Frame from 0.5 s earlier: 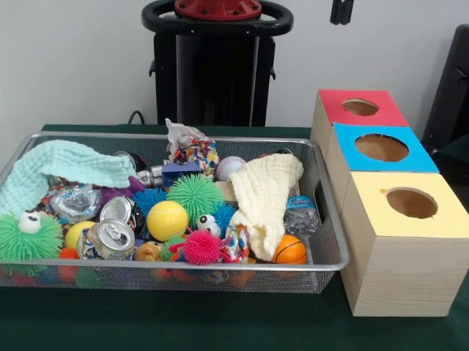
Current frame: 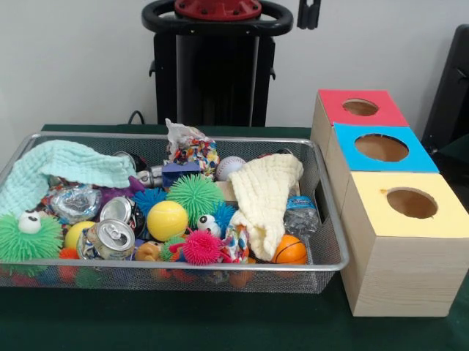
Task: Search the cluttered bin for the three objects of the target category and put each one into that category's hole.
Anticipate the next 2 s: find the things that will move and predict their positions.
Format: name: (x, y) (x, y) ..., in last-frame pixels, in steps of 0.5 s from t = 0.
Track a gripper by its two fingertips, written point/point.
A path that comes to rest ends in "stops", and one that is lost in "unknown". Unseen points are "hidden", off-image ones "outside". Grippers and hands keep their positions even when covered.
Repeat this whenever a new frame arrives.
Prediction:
gripper: (298, 28)/(298, 28) (297, 51)/(297, 51) (323, 81)/(323, 81) (319, 102)/(319, 102) (292, 118)/(292, 118)

